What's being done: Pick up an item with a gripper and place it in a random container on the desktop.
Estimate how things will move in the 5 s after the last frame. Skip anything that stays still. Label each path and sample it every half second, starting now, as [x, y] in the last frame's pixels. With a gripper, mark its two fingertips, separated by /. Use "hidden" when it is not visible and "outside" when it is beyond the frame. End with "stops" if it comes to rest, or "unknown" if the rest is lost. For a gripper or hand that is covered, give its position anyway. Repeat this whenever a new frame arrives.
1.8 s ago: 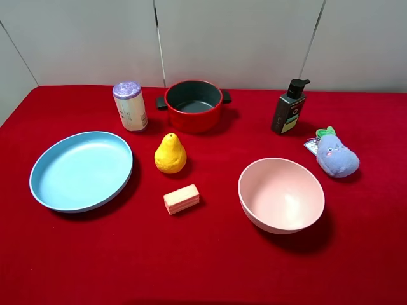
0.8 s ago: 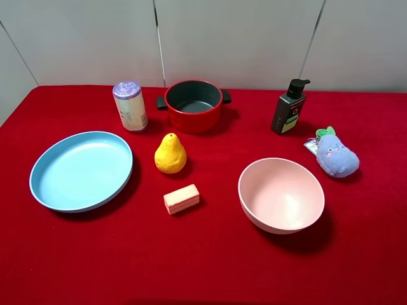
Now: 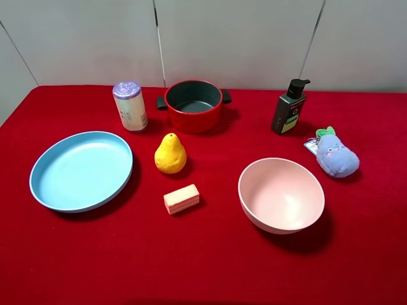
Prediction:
black robot gripper: outside outside outside outside [16, 53]/[59, 59] [55, 62]/[99, 72] [94, 72]/[131, 85] [102, 85]/[136, 101] [105, 98]/[136, 116] [111, 102]/[140, 121] [115, 101]/[141, 119]

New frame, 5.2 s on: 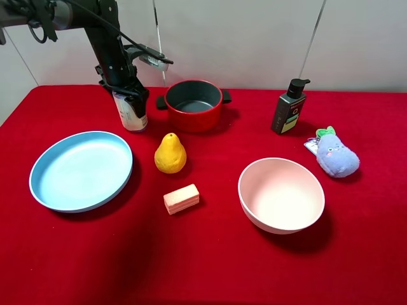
purple roll with white label: [130, 107] [130, 107] [129, 103] [125, 94] [121, 84] [126, 75] [142, 66] [164, 62] [175, 73] [185, 87] [188, 95]
black robot gripper: [116, 100]/[141, 118] [118, 101]/[140, 117] [117, 98]/[139, 112] [113, 89]/[136, 103] [109, 79]/[132, 93] [115, 69]/[139, 82] [131, 60]/[156, 72] [153, 57]/[177, 67] [166, 68]/[188, 79] [176, 81]/[195, 92] [180, 89]/[198, 101]

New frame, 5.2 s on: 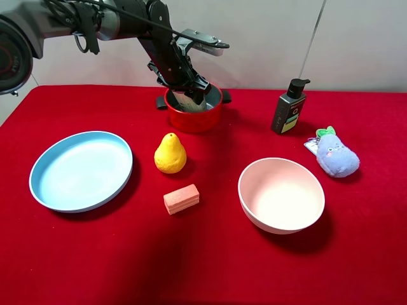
black robot gripper: [181, 92]/[199, 104] [175, 87]/[208, 101] [174, 86]/[209, 100] [174, 84]/[209, 98] [169, 75]/[206, 89] [159, 68]/[197, 83] [138, 61]/[179, 77] [110, 53]/[156, 71] [51, 68]/[99, 90] [0, 86]/[48, 111] outside

